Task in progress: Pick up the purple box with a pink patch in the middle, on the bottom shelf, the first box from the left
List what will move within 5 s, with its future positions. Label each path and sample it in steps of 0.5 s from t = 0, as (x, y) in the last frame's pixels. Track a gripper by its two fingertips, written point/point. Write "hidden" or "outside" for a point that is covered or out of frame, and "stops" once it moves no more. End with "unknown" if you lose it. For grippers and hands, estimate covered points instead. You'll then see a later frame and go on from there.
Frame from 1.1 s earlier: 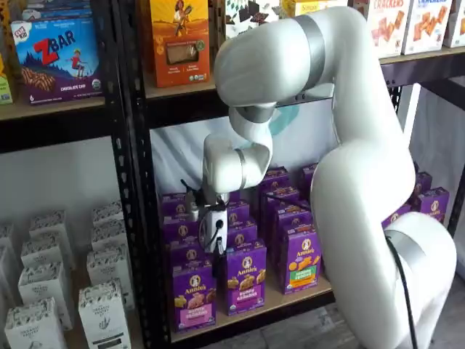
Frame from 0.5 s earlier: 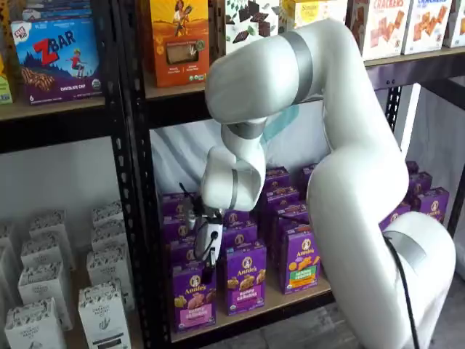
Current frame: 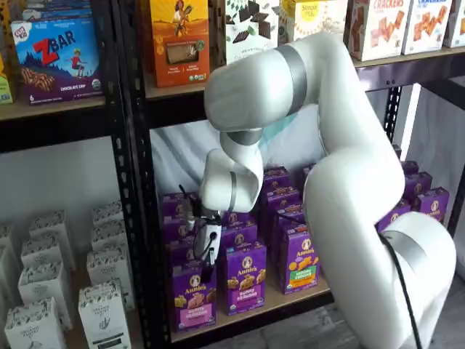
robot gripper: (205, 283)/(202, 268) (206, 285)/(202, 270) (207, 288)/(203, 273) (206, 292)/(203, 276) (205, 293)/(201, 278) (204, 294)/(201, 279) (203, 293)/(201, 280) (203, 292)/(201, 281) (203, 291)/(201, 282) stops

